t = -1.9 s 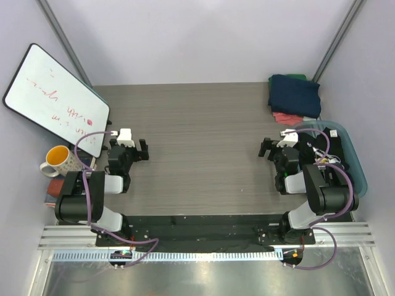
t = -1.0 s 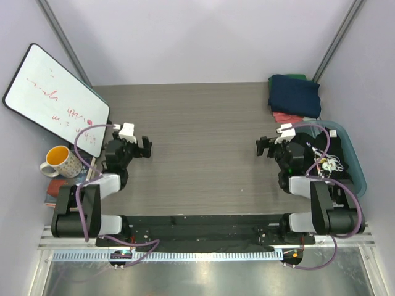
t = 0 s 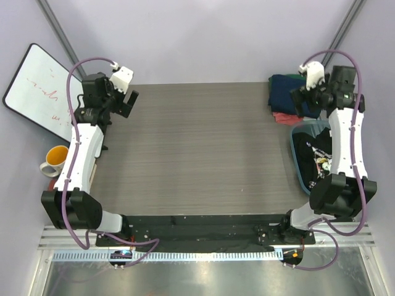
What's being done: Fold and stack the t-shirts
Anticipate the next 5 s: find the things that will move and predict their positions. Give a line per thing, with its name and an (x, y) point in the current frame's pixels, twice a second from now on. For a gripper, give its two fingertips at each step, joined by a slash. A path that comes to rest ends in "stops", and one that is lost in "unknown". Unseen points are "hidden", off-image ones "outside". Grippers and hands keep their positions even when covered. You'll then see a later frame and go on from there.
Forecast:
black printed t-shirt: (321, 159) (321, 159) (321, 159) (321, 159) (313, 136) (304, 111) (267, 101) (211, 129) (185, 155) stops
robot's left gripper: (106, 93)/(128, 104) (119, 95)/(138, 109) (131, 86)/(149, 103) (133, 86)/(150, 103) (135, 92)/(152, 108) (139, 96)/(156, 113) (142, 101)/(158, 116) (141, 104)/(158, 120) (144, 109)/(160, 125) (154, 137)/(163, 154) (132, 137)/(147, 152)
robot's right gripper: (296, 110)/(317, 99) (322, 161)/(342, 158) (315, 172)/(329, 172) (320, 173)/(321, 173) (338, 142)/(338, 142) (331, 86)/(332, 86) (287, 59)/(287, 59) (222, 79)/(226, 72) (246, 115)/(260, 97) (239, 139)/(249, 121) (208, 140)/(213, 121)

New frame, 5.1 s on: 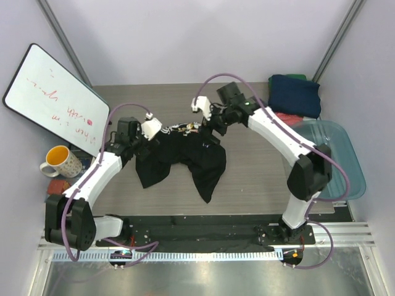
black printed t-shirt: (183, 157) (183, 157) (183, 157) (183, 157) (192, 145) (205, 128) (211, 129) (210, 138) (209, 148) (211, 154) (212, 159)
robot's left gripper: (128, 135)/(144, 149) (109, 129)/(130, 136) (110, 125)/(131, 131) (111, 125)/(132, 131) (114, 126)/(135, 132) (126, 126)/(145, 134) (154, 115)/(169, 124) (176, 98)/(187, 107) (188, 100)/(193, 109) (199, 116)/(202, 125) (205, 132)/(208, 141)
robot's right gripper: (205, 144)/(209, 126) (180, 156)/(181, 138) (180, 166)/(180, 151) (180, 162)/(180, 151) (184, 144)/(184, 143) (200, 91)/(200, 90) (207, 83)/(208, 82) (206, 93)/(206, 92) (210, 122)/(210, 122) (227, 159)/(227, 158) (226, 157)/(225, 156)

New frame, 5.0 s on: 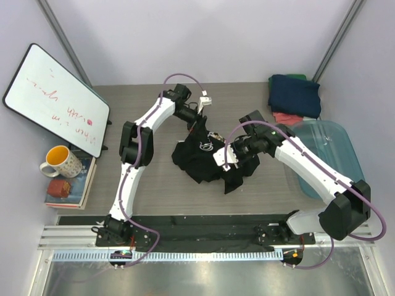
black printed t-shirt: (212, 158) (212, 160) (212, 159) (199, 137) (187, 139) (183, 138) (179, 139) (179, 139) (182, 142) stops
robot's left gripper: (206, 131)/(209, 140) (201, 143)/(203, 152) (200, 144)/(200, 144) (175, 107)/(175, 107) (162, 117)/(162, 117) (158, 116)/(158, 116) (155, 117)/(155, 117) (158, 119)/(158, 119) (169, 120)/(169, 120) (174, 117)/(174, 117) (172, 111)/(180, 121)
robot's right gripper: (226, 157)/(225, 156) (224, 155)/(224, 154) (224, 152)/(224, 151) (221, 142)/(221, 141) (226, 140)/(228, 120) (224, 149)/(229, 135) (227, 140)/(233, 129) (211, 135)/(215, 123) (187, 121)/(192, 106) (177, 121)/(178, 117) (181, 116)/(181, 116)

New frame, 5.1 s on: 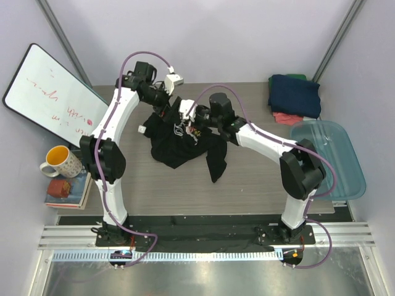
black printed t-shirt: (183, 141) (201, 137) (219, 134) (189, 111) (190, 122) (202, 155) (203, 159) (203, 159) (203, 159) (203, 155) (210, 147)
robot's left gripper: (171, 111)/(181, 121) (160, 93)/(172, 103) (163, 96)/(176, 103) (137, 92)/(154, 96) (135, 91)/(152, 94) (133, 91)/(151, 94) (132, 96)/(150, 98) (133, 98)/(151, 99) (133, 99)/(151, 100) (140, 108)/(157, 110) (171, 101)/(179, 106)
robot's right gripper: (183, 116)/(183, 116) (228, 102)/(228, 102) (240, 102)/(240, 102) (191, 70)/(191, 70) (229, 116)/(233, 89) (210, 123)/(211, 104) (189, 152)/(189, 141) (192, 160)/(191, 151) (195, 159)/(195, 159) (196, 133)/(196, 133) (221, 122)/(221, 122)

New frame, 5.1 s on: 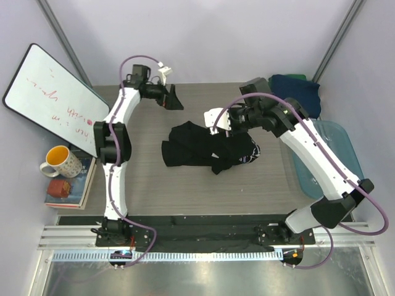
robot's left gripper: (176, 102)/(184, 107) (194, 122)/(201, 131) (181, 118)/(187, 132) (179, 118)/(182, 134) (183, 106)/(186, 123) (184, 112)/(186, 129) (187, 121)/(188, 130) (189, 128)/(189, 128) (146, 68)/(147, 70) (176, 100)/(183, 114) (180, 103)/(186, 116)
robot's right gripper: (223, 124)/(223, 123) (230, 120)/(230, 120) (230, 122)/(230, 122) (231, 121)/(231, 121) (232, 120)/(232, 120) (233, 119)/(233, 119) (233, 119)/(233, 118) (233, 118)/(233, 118) (241, 106)/(241, 106) (239, 103)/(239, 103) (239, 103)/(239, 103)

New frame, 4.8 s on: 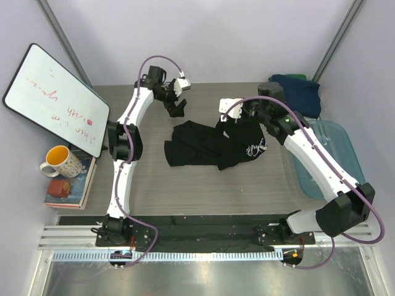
black printed t-shirt: (217, 142) (217, 142) (217, 141) (213, 138) (202, 127) (196, 111) (195, 90) (186, 87) (171, 93) (159, 100) (153, 105)
robot's left gripper: (178, 101)/(185, 115) (183, 108)/(189, 121) (186, 117)/(190, 131) (188, 122)/(188, 124) (179, 116)/(179, 116) (145, 60)/(145, 60) (136, 53)/(136, 53) (122, 51)/(122, 51) (131, 53)/(131, 53) (128, 50)/(128, 50) (134, 57)/(134, 57)
robot's right gripper: (239, 103)/(239, 103) (240, 103)/(240, 103) (240, 102)/(240, 102) (240, 100)/(240, 100) (240, 99)/(240, 99) (252, 78)/(252, 78) (258, 56)/(258, 56) (265, 64)/(265, 64) (262, 59)/(270, 51) (245, 75)/(257, 60) (207, 111)/(212, 102)

